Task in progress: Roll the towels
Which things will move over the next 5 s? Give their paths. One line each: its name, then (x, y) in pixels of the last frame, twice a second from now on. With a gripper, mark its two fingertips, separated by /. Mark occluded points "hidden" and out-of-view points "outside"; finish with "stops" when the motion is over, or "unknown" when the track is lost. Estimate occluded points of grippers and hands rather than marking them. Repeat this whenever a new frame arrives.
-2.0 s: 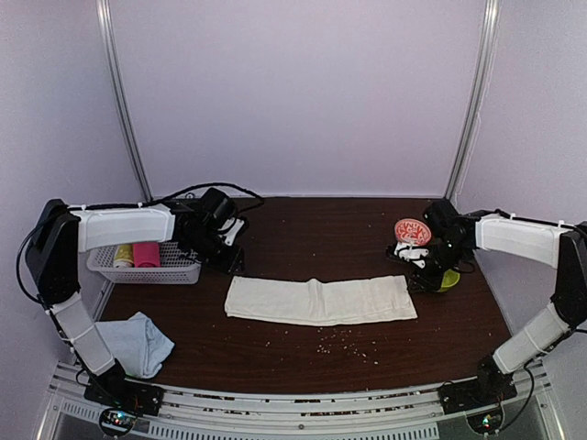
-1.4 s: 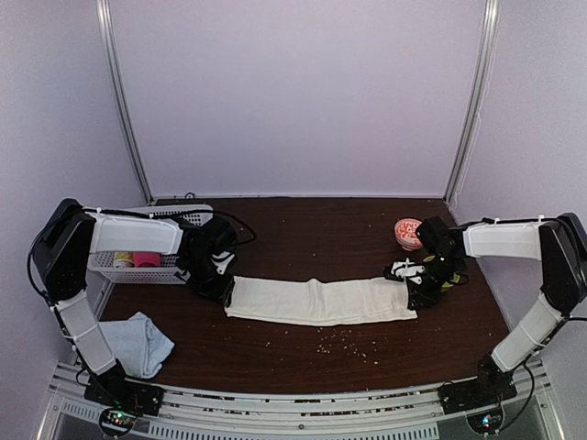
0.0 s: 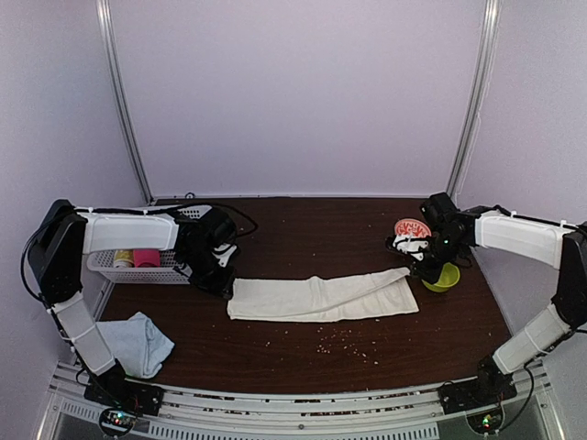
white towel: (324, 298) (324, 298) (324, 297) (326, 297) (326, 299) (324, 305) (326, 308) (336, 301) (331, 285) (322, 288) (321, 292)
robot's left gripper: (224, 295)/(231, 297) (227, 311)/(234, 313) (233, 313)/(233, 313) (231, 293)/(231, 293) (229, 295)/(230, 296) (230, 307)/(231, 307) (231, 309)/(231, 309) (226, 302)/(226, 302) (225, 289)/(226, 289) (227, 293)/(227, 293) (228, 301)/(228, 301)
robot's right gripper: (412, 274)/(412, 274) (412, 274)/(412, 273) (411, 274)/(411, 273) (414, 267)/(414, 267) (419, 287)/(419, 286) (419, 313)/(419, 312) (415, 311)/(415, 310) (409, 266)/(410, 265) (400, 238)/(400, 237) (414, 276)/(414, 276) (414, 296)/(414, 295)

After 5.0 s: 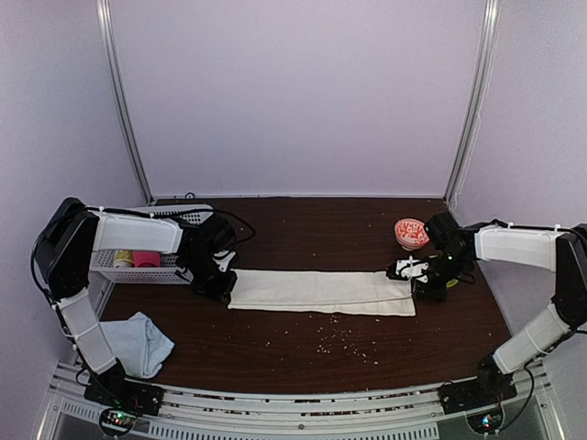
robot's left gripper: (228, 301)/(228, 301) (229, 303)/(229, 303) (229, 303)/(229, 303) (226, 303)/(226, 303) (211, 291)/(227, 295) (271, 276)/(282, 284) (378, 296)/(382, 305) (396, 308)/(398, 313) stops
robot's right gripper: (414, 296)/(414, 295) (414, 301)/(414, 300) (412, 323)/(411, 321) (407, 300)/(407, 300) (404, 276)/(404, 275) (403, 268)/(403, 268) (400, 268)/(400, 267) (399, 268)/(400, 267) (400, 268)/(400, 267) (406, 287)/(406, 285) (403, 290)/(404, 288)

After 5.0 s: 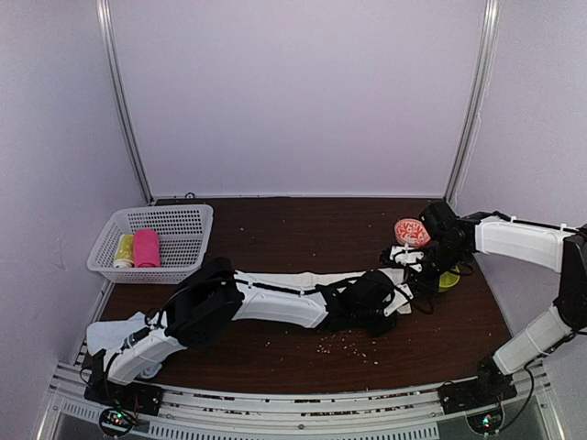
white towel: (316, 292) (314, 293) (314, 297) (316, 301) (317, 305) (319, 307) (318, 307) (313, 303) (308, 300) stops
robot's left gripper: (395, 311)/(398, 317) (389, 313)/(392, 322) (389, 327)/(392, 339) (372, 312)/(375, 318) (341, 271)/(345, 275) (326, 271)/(332, 275) (279, 277)/(282, 279) (258, 293)/(261, 294) (239, 303)/(243, 304) (230, 294)/(241, 297) (228, 297)/(240, 300)
robot's right gripper: (403, 290)/(404, 288) (398, 295)/(398, 294) (405, 294)/(405, 292) (408, 294)/(408, 292) (412, 317)/(412, 314) (417, 339)/(414, 329) (398, 306)/(399, 300) (398, 299)/(400, 292) (384, 275)/(386, 267) (396, 274)/(404, 264) (391, 289)/(400, 281)

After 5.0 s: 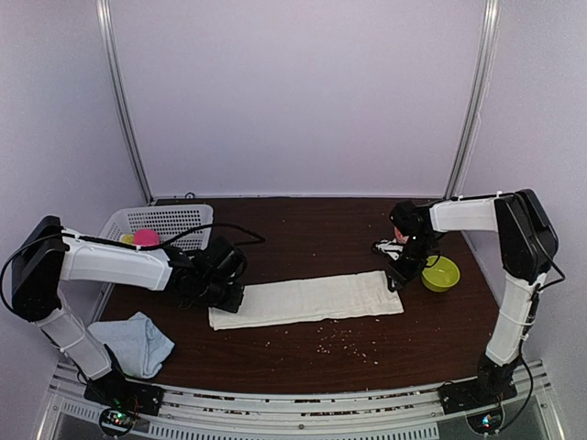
white towel: (306, 299) (309, 296) (315, 289) (314, 285) (300, 291) (287, 297) (278, 299) (276, 301) (273, 301) (271, 303) (268, 304)
robot's left gripper: (228, 297)/(239, 300) (228, 297)/(239, 300) (225, 298)/(236, 301) (218, 301)/(229, 305) (209, 307)/(218, 310) (211, 311)/(220, 313) (216, 312)/(224, 312) (220, 312)/(228, 312) (220, 312)/(229, 312) (207, 311)/(216, 311) (228, 288)/(233, 289)
robot's right gripper: (390, 289)/(400, 282) (392, 285)/(394, 283) (395, 260)/(396, 259) (381, 245)/(382, 245) (340, 262)/(340, 262) (297, 279)/(297, 279) (261, 283)/(262, 283) (251, 298)/(251, 298) (235, 302)/(236, 303) (233, 306)/(241, 307) (274, 261)/(279, 259)

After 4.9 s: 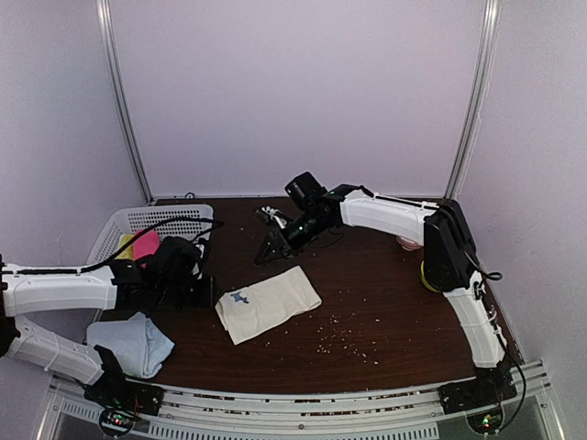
white towel: (268, 303) (269, 305) (276, 303) (282, 301) (289, 297) (300, 291) (304, 289) (304, 289) (306, 286) stops
robot's left gripper: (215, 291)/(223, 291) (229, 303)/(229, 303) (249, 281)/(249, 281) (258, 251)/(267, 254) (258, 271)/(265, 273) (293, 259)/(300, 261) (286, 243)/(296, 248) (307, 321)/(307, 321) (314, 327)/(315, 327) (315, 299)/(319, 303) (298, 316)/(301, 319)
robot's right gripper: (257, 264)/(263, 263) (294, 279)/(299, 276) (320, 301)/(324, 298) (334, 295)/(338, 292) (347, 287)/(351, 283) (358, 266)/(362, 262) (365, 249)/(370, 244) (332, 246)/(337, 242) (306, 265)/(311, 263) (320, 244)/(326, 240) (343, 269)/(349, 264)

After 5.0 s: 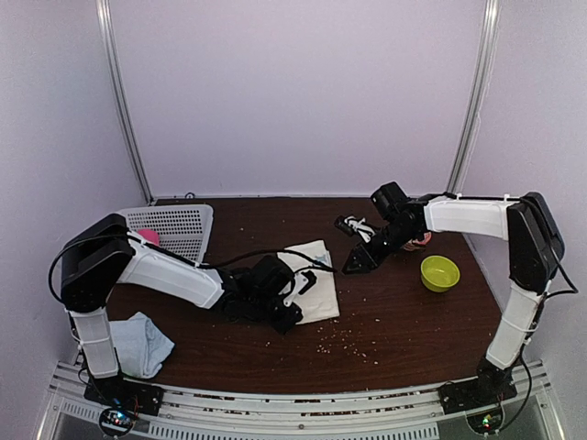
white towel: (307, 282) (306, 282) (306, 282) (308, 283) (311, 286) (318, 302) (317, 303) (317, 303) (317, 303) (324, 322) (326, 318)
robot's left gripper: (298, 316)/(301, 319) (290, 289)/(302, 307) (306, 303)/(308, 323) (305, 315)/(305, 325) (309, 324)/(309, 325) (322, 339)/(322, 339) (322, 340)/(322, 340) (321, 341)/(321, 341) (317, 338)/(320, 339) (275, 293)/(285, 307) (284, 308)/(292, 330)
robot's right gripper: (344, 271)/(350, 266) (364, 266)/(370, 257) (362, 275)/(369, 265) (362, 276)/(368, 266) (374, 248)/(380, 239) (399, 263)/(393, 243) (357, 346)/(351, 326) (335, 346)/(331, 327) (329, 339)/(328, 338) (339, 359)/(338, 358) (339, 348)/(339, 347)

